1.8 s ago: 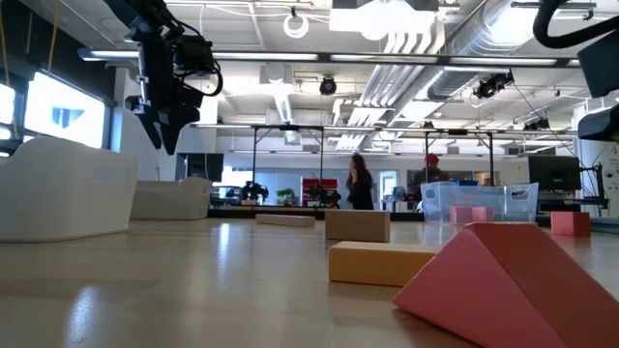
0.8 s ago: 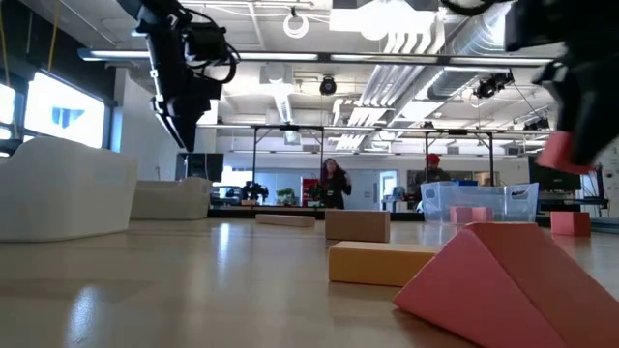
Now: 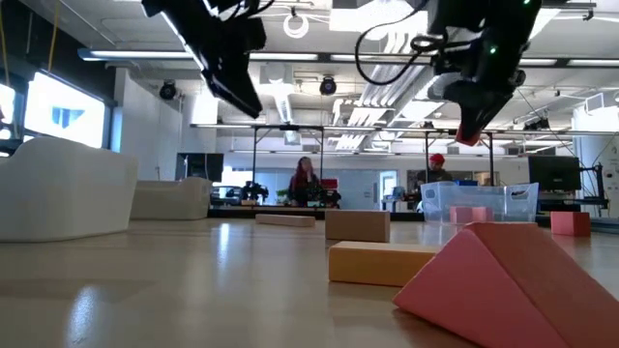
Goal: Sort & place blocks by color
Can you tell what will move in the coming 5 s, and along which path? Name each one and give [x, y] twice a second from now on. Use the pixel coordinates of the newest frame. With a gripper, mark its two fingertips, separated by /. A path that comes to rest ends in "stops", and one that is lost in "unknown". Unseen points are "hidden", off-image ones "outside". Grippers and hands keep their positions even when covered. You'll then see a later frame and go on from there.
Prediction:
small red block: [468, 135] [471, 144] [471, 163] [471, 182] [469, 209] [468, 215] stops
thick wooden block: [357, 226] [357, 226] [357, 226] [357, 226] [357, 226] [357, 226] [357, 226] [358, 226] [360, 226] [355, 224] [321, 209]
robot's left gripper: [257, 117]/[260, 111] [270, 97]/[267, 88] [274, 89]/[265, 76] [300, 99]/[289, 86] [300, 98]/[283, 82] [328, 155]/[314, 158] [346, 171]/[332, 172] [348, 209]/[335, 216] [356, 223]/[342, 231] [350, 226]/[345, 229] [316, 207]/[310, 207]
robot's right gripper: [465, 139]/[471, 136] [465, 147]/[473, 144] [469, 178]/[477, 175] [462, 194]/[472, 190] [448, 175]/[462, 171] [415, 147]/[429, 145] [396, 126]/[409, 126] [396, 126]/[409, 126] [396, 126]/[409, 126] [393, 123]/[405, 124] [391, 114]/[403, 115]

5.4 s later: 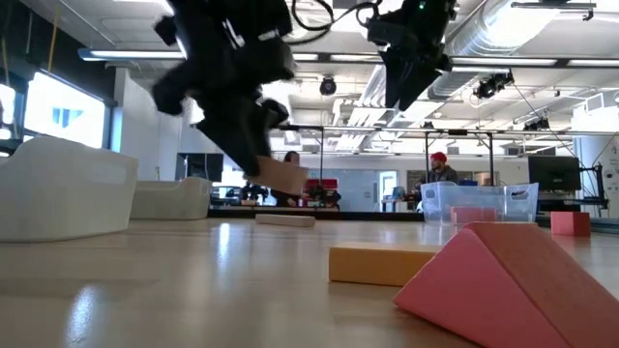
thick wooden block: [276, 175] [192, 129] [91, 112] [33, 129] [9, 151] hidden hidden hidden hidden hidden hidden
yellow rectangular block: [386, 264] [386, 264] [386, 264] [386, 264] [386, 264] [386, 264] [386, 264] [386, 264] [391, 264] [400, 263] [406, 189]
robot's left gripper: [268, 173]/[259, 172] [190, 123]/[177, 121] [88, 104]/[70, 102] [32, 126]/[12, 127] [18, 154]/outside [7, 155]/outside outside [26, 125]/outside [66, 95]/[35, 90] [104, 98]/[85, 98] [171, 89]/[165, 82]
robot's right gripper: [389, 108]/[401, 110] [375, 80]/[386, 88] [370, 31]/[376, 52] [373, 7]/[374, 34] [360, 46]/[358, 75] [385, 152]/[373, 160] [396, 204]/[384, 205] [407, 210]/[394, 212] [432, 295]/[414, 277] [438, 289]/[429, 278] [419, 195]/[414, 189]

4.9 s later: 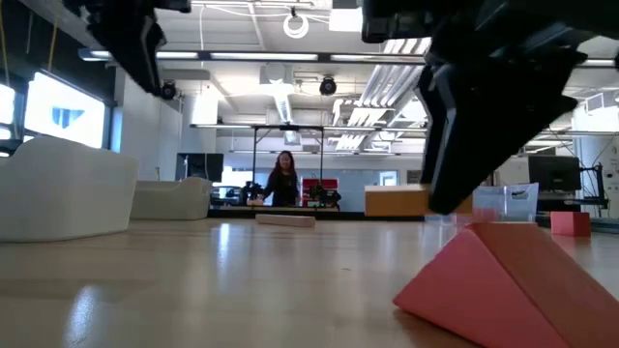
yellow rectangular block: [418, 201] [362, 140] [312, 87] [284, 62] [281, 62] [262, 86] [243, 109] [217, 133] [189, 143] [177, 150] [175, 160]
robot's left gripper: [159, 95]/[151, 92] [222, 52]/[223, 32] [249, 51]/[251, 26] [266, 70]/[271, 44] [278, 78]/[282, 56] [282, 64]/[282, 61] [256, 106]/[256, 105] [216, 132]/[217, 132] [183, 141]/[185, 142] [174, 148]/[176, 149] [172, 170]/[174, 171]
robot's right gripper: [431, 213]/[425, 206] [369, 152]/[370, 146] [315, 89]/[318, 84] [291, 75]/[296, 69] [290, 71]/[295, 64] [291, 71]/[295, 64] [288, 77]/[298, 65] [292, 100]/[304, 93] [313, 134]/[323, 133] [400, 157]/[404, 151] [457, 148]/[454, 136]

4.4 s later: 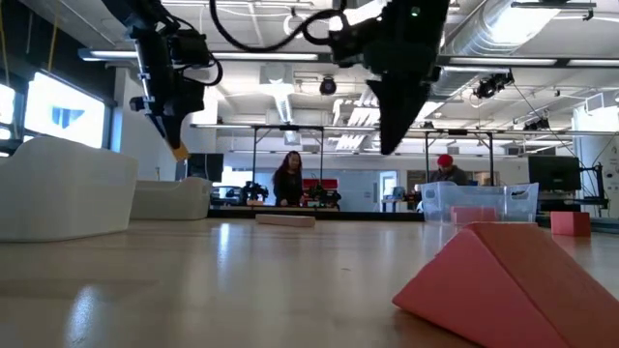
yellow rectangular block: [177, 148] [175, 158] [173, 169] [171, 179] hidden hidden hidden hidden hidden hidden hidden
red cube: [571, 223] [571, 223] [571, 223] [571, 223] [571, 223] [571, 223] [571, 223] [570, 223] [568, 222] [508, 183] [480, 166]
robot's left gripper: [173, 145]/[175, 146] [173, 166]/[175, 167] [170, 178]/[172, 179] [168, 177]/[173, 180] [165, 176]/[173, 180] [167, 177]/[175, 180] [177, 147]/[185, 148] [196, 100]/[202, 93] [200, 85]/[204, 75] [203, 79]/[205, 67] [204, 74]/[204, 60]
robot's right gripper: [384, 156]/[389, 152] [445, 151]/[445, 140] [476, 148]/[466, 137] [527, 171]/[508, 160] [563, 163]/[546, 153] [556, 172]/[561, 168] [555, 198]/[569, 195] [564, 219]/[583, 215] [562, 224]/[572, 223] [500, 183]/[508, 182] [468, 159]/[477, 158]

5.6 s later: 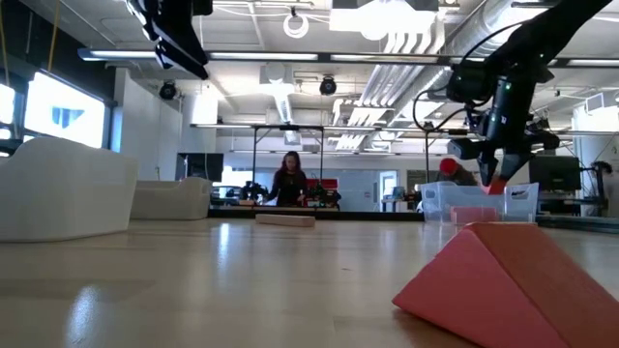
red cube: [493, 185] [521, 216] stops
flat wooden plank: [285, 220] [285, 220] [285, 220] [285, 220] [285, 220] [285, 220] [290, 220] [294, 219] [294, 219] [292, 218] [285, 199]
robot's left gripper: [206, 78]/[205, 65] [238, 96]/[234, 92] [263, 112]/[259, 115] [286, 138]/[280, 144] [289, 180]/[277, 186] [289, 203]/[276, 207] [293, 216]/[281, 221] [303, 205]/[294, 212] [294, 211]/[285, 216] [287, 223]/[282, 225] [283, 202]/[280, 202]
robot's right gripper: [486, 184]/[500, 182] [479, 183]/[499, 181] [438, 162]/[455, 166] [422, 154]/[439, 159] [418, 151]/[435, 156] [417, 149]/[433, 154] stops

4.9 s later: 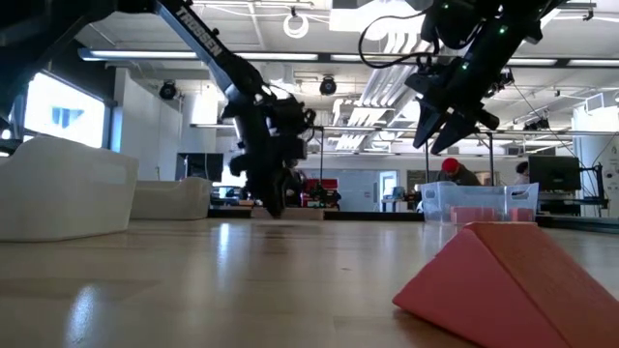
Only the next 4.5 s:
flat wooden plank: [287, 214] [275, 139] [229, 54] [154, 71] [121, 93] [89, 116] [56, 138] hidden hidden hidden
robot's left gripper: [282, 216]/[278, 216] [271, 146]/[266, 144] [228, 66]/[221, 60] [154, 79]/[145, 72] [102, 112]/[91, 105] [52, 142]/[36, 135] [46, 143]/[29, 132] [52, 145]/[30, 131] stops
robot's right gripper: [415, 147]/[430, 152] [419, 147]/[434, 154] [439, 157]/[452, 162] [453, 163]/[463, 166] [466, 168]/[473, 169] [466, 169]/[474, 169] [467, 168]/[473, 170] [437, 150]/[444, 160] [430, 137]/[434, 144] [473, 174]/[463, 174]

